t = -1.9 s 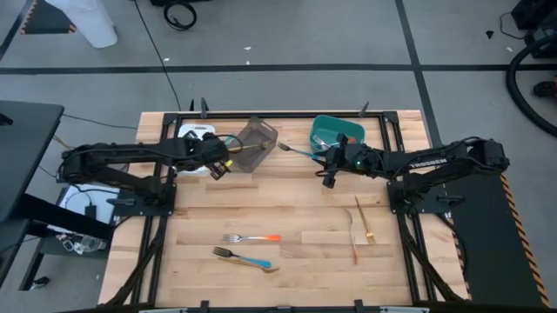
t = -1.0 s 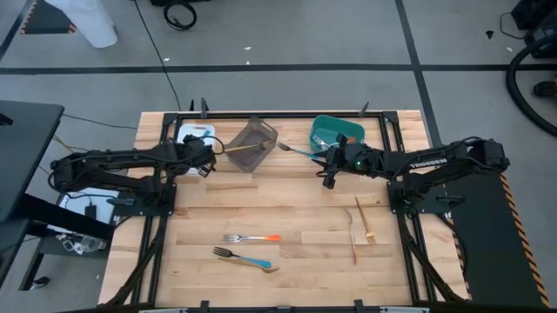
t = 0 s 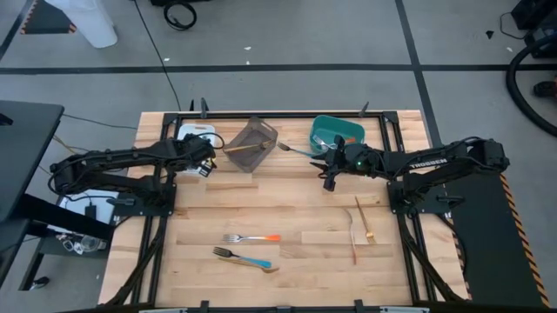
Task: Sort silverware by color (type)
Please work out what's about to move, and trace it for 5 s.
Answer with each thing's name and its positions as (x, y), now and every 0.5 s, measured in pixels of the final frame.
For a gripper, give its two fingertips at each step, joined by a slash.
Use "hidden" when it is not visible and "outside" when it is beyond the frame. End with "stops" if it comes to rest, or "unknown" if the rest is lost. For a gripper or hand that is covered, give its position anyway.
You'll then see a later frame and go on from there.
large blue-handled black fork: (242, 257) (242, 257) (242, 257) (242, 257) (242, 257) (242, 257) (242, 257) (242, 257) (242, 257) (242, 246) (243, 236)
robot's left gripper: (192, 152)/(197, 155) (220, 156)/(223, 161) (246, 219)/(245, 225) (245, 245)/(245, 251) (242, 253)/(241, 259) (240, 256)/(240, 261) (240, 253)/(239, 260) (239, 252)/(239, 261) (239, 256)/(239, 258) (239, 256)/(239, 257) (241, 245)/(241, 246)

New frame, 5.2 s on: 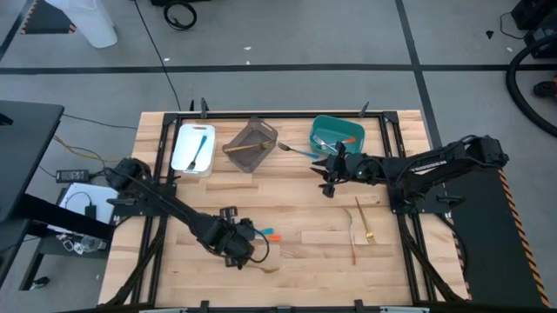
large blue-handled black fork: (243, 231) (238, 198) (231, 170) (219, 154) (208, 147) (203, 148) (201, 150) (199, 153) stops
robot's left gripper: (241, 235)/(241, 236) (237, 202)/(238, 203) (231, 169)/(231, 170) (216, 154)/(217, 155) (209, 143)/(210, 144) (200, 147)/(201, 147) (196, 149)/(197, 150) (195, 151)/(197, 152) (195, 151)/(198, 153) (196, 150)/(199, 152) (199, 145)/(202, 147)

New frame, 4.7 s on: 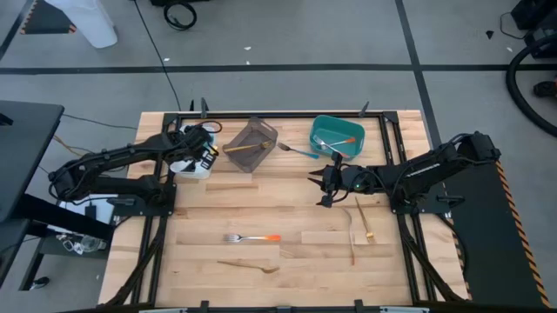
robot's left gripper: (198, 148)/(201, 149) (204, 148)/(207, 150) (209, 153)/(212, 155) (216, 160)/(218, 162) (235, 154)/(237, 157) (246, 140)/(248, 144) (255, 145)/(257, 149) (254, 159)/(255, 163) (259, 174)/(259, 177) (258, 194)/(258, 195) (257, 207)/(257, 208)

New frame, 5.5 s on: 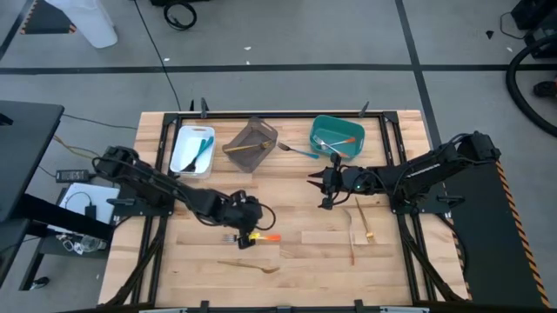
large orange-handled silver fork: (252, 237) (252, 237) (252, 237) (251, 236) (251, 234) (255, 228) (262, 215) (271, 201) (285, 184) (295, 170) (305, 165)
robot's left gripper: (257, 221)/(258, 223) (250, 234)/(252, 242) (249, 235)/(251, 243) (248, 237)/(249, 244) (248, 237)/(249, 238) (252, 224)/(252, 225) (260, 211)/(260, 212) (273, 199)/(273, 200) (282, 187)/(283, 188) (292, 174)/(292, 175) (308, 170)/(308, 170)
robot's right gripper: (307, 181)/(308, 176) (308, 180)/(309, 176) (307, 174)/(308, 170) (305, 172)/(306, 167) (306, 168)/(307, 163) (308, 175)/(310, 170) (311, 178)/(313, 173) (314, 180)/(315, 175) (316, 175)/(317, 170) (316, 174)/(317, 167) (317, 171)/(316, 165)

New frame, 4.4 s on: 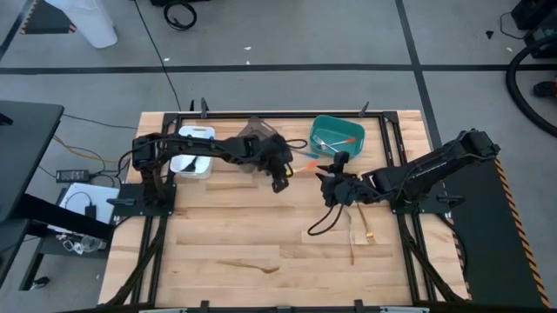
large orange-handled silver fork: (292, 171) (303, 166) (312, 163) (314, 165) (315, 166) (316, 166) (318, 165) (319, 164) (324, 160) (338, 149) (342, 144)
robot's left gripper: (290, 176)/(290, 177) (305, 170)/(306, 171) (310, 169)/(310, 169) (311, 172)/(311, 173) (311, 170)/(311, 171) (312, 167)/(314, 172) (308, 160)/(309, 168) (308, 170)/(308, 179) (298, 187)/(298, 195) (287, 194)/(287, 202) (278, 198)/(279, 206)
robot's right gripper: (317, 174)/(318, 167) (316, 172)/(316, 166) (314, 167)/(313, 162) (313, 166)/(312, 162) (312, 166)/(312, 164) (313, 167)/(313, 167) (316, 170)/(316, 170) (321, 170)/(321, 170) (322, 161)/(322, 161) (328, 146)/(328, 146) (334, 137)/(334, 137)

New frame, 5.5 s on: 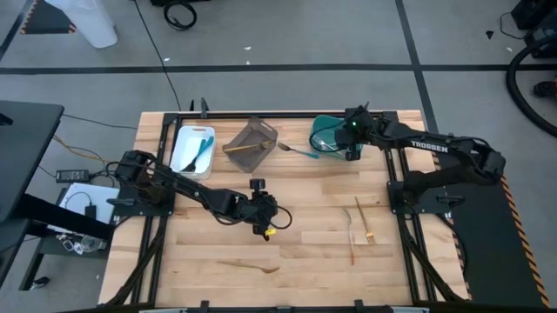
robot's left gripper: (274, 198)/(275, 206) (275, 198)/(276, 206) (276, 198)/(276, 206) (276, 198)/(276, 206) (277, 204)/(276, 212) (275, 203)/(275, 211) (275, 203)/(275, 211) (277, 201)/(277, 209) (280, 188)/(281, 196) (281, 177)/(282, 185) (282, 168)/(283, 175)
robot's right gripper: (339, 134)/(339, 134) (340, 140)/(340, 140) (339, 145)/(339, 145) (339, 143)/(339, 138) (336, 139)/(337, 134) (326, 146)/(328, 143) (321, 158)/(323, 156) (327, 179)/(329, 177) (335, 192)/(338, 190) (336, 207)/(339, 205) (339, 217)/(343, 215)

